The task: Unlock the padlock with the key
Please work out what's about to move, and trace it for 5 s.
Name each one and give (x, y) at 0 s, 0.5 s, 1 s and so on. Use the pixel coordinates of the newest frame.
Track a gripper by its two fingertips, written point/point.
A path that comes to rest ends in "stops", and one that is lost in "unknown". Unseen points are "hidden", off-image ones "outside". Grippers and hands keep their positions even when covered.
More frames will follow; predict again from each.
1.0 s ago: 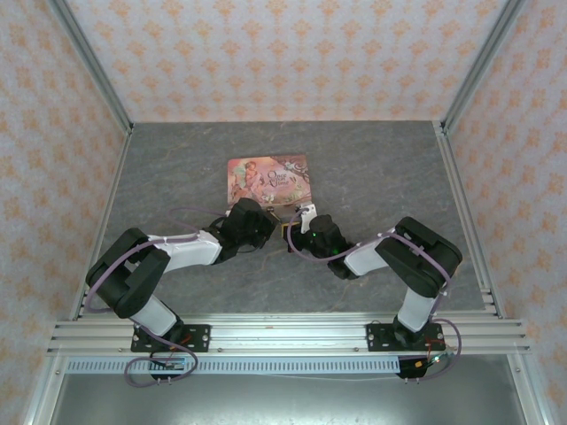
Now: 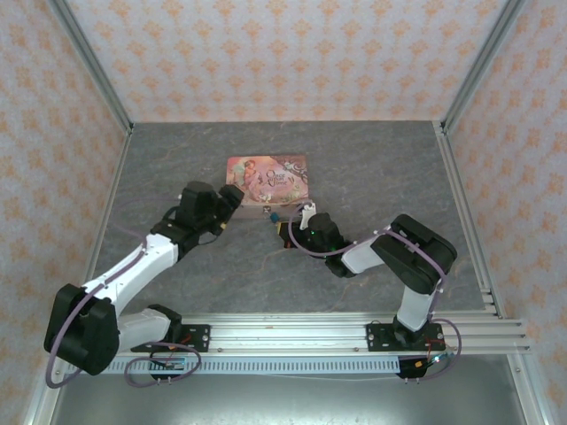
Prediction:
pink storybook box: (268, 187) (268, 187) (268, 188) (267, 189) (261, 191) (259, 191) (258, 191) (258, 191) (257, 191) (255, 190) (252, 191)
robot's left gripper: (227, 215)/(241, 195) (219, 202)/(238, 185) (229, 202)/(244, 189) (231, 217)/(244, 205) (230, 219)/(243, 207) stops
robot's right gripper: (280, 224)/(280, 224) (280, 226)/(283, 227) (284, 220)/(296, 221) (291, 198)/(302, 199) (278, 216)/(289, 216) (269, 212)/(277, 211) (271, 216)/(276, 215) (274, 217)/(275, 217) (277, 215)/(277, 215) (280, 210)/(280, 210) (281, 205)/(281, 205)

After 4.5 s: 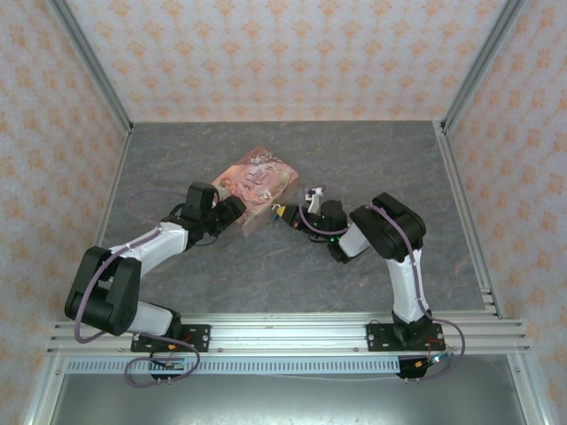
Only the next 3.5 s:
small teal padlock: (276, 214) (279, 208) (282, 201) (289, 199) (304, 229) (309, 257) stops
small silver key: (272, 224) (275, 217) (278, 210) (284, 208) (301, 238) (306, 265) stops
robot's left gripper: (227, 220)/(242, 208) (226, 222)/(241, 208) (225, 223)/(240, 210) (213, 228)/(233, 210) (190, 210)/(215, 195) (184, 212)/(211, 197) (149, 205)/(181, 191) (157, 205)/(190, 197)
robot's right gripper: (280, 209)/(280, 209) (281, 205)/(281, 205) (281, 200)/(281, 201) (293, 194)/(293, 194) (307, 232)/(307, 232) (305, 238)/(316, 240) (366, 188)/(397, 194) (384, 204)/(414, 211)

